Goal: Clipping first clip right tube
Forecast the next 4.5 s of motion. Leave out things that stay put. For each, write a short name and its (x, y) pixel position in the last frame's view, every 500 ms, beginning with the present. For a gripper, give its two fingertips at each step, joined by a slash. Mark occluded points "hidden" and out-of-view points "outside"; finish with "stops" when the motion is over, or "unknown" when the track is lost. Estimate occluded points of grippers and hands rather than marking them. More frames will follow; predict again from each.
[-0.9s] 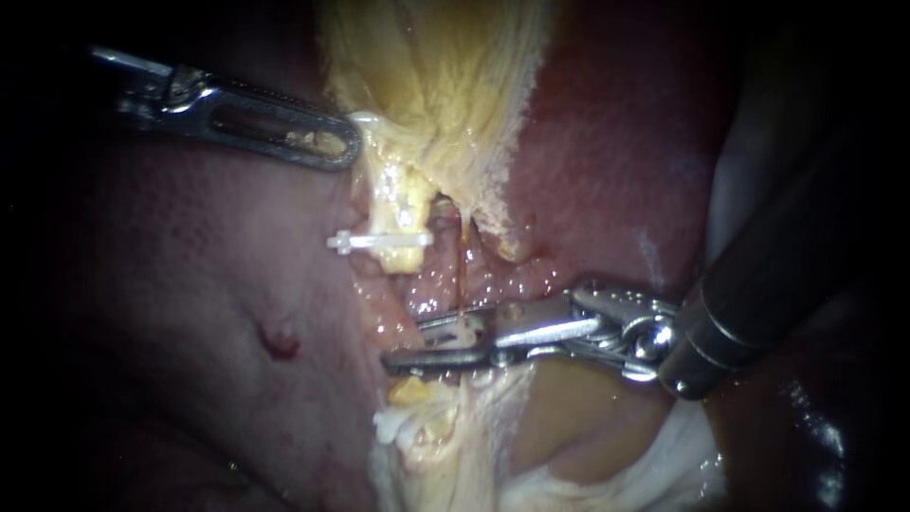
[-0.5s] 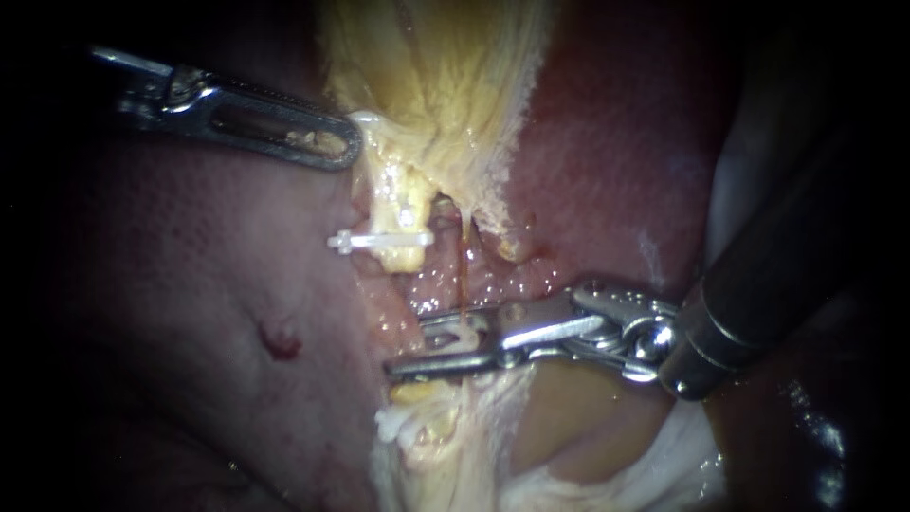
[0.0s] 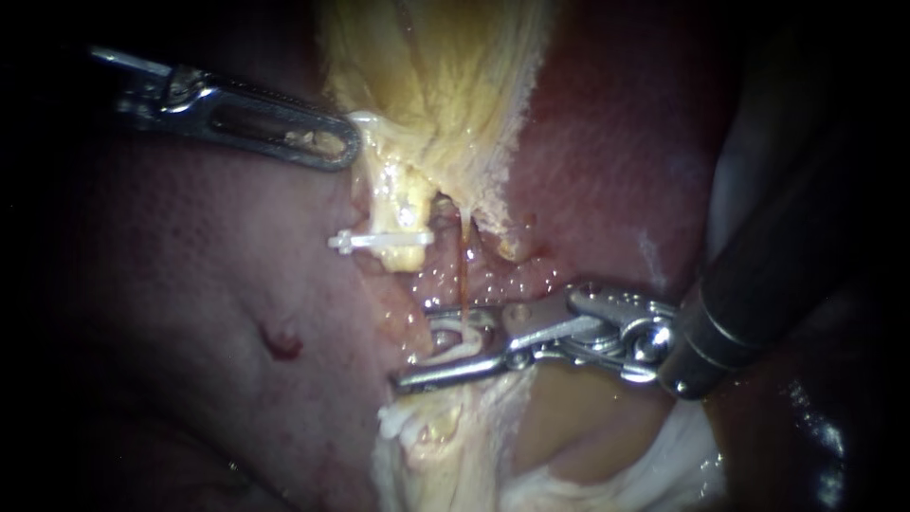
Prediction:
white surgical clip: (451, 347) (473, 340) (482, 355) (470, 366) (458, 385) (454, 395) (451, 407) (450, 414) (450, 405) (448, 395)
right gripper: (394, 383)/(425, 313) (428, 378)/(435, 310) (440, 402)/(432, 331) (431, 415)/(411, 344) (418, 437)/(396, 365) (414, 448)/(392, 375) (416, 459)/(395, 384) (417, 464)/(397, 390) (410, 442)/(396, 392) (400, 415)/(394, 397)

